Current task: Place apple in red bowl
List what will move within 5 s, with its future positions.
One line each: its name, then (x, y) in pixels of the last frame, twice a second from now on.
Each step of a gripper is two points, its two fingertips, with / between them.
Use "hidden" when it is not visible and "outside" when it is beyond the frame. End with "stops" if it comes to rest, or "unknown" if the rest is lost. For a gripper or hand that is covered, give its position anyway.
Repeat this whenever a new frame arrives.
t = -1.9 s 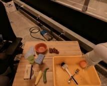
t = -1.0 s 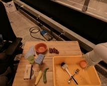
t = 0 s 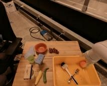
red apple: (83, 64) (83, 64) (83, 64) (83, 64) (83, 64) (83, 64) (83, 64) (83, 65) (83, 65) (84, 65) (85, 63)
robot's right gripper: (87, 67)/(80, 56) (87, 67)/(80, 56) (87, 67)/(80, 56) (86, 70)/(80, 60) (84, 71)/(80, 61) (85, 71)/(80, 62) (84, 71)/(81, 61) (86, 71)/(83, 61) (85, 71)/(83, 61) (84, 70)/(82, 63) (83, 67)/(83, 66)

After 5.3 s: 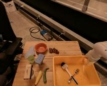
red apple: (86, 61) (82, 50) (79, 46) (77, 45) (68, 44) (62, 43) (59, 44) (56, 43) (53, 42) (50, 42) (47, 42)
robot's right gripper: (86, 61)/(86, 61) (84, 50)/(84, 49) (82, 47)/(81, 47) (80, 46)/(80, 45) (69, 45)/(68, 44) (61, 44)/(60, 43) (60, 44)/(59, 43) (56, 44)/(56, 43) (54, 42)/(54, 42) (54, 42)/(54, 42) (49, 43)/(48, 42)

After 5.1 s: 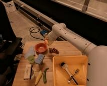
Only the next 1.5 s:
red apple: (47, 42) (43, 43) (42, 45) (41, 47)
robot's right gripper: (48, 43)/(47, 42) (45, 46)/(41, 40) (45, 49)/(40, 40) (45, 49)/(40, 41)

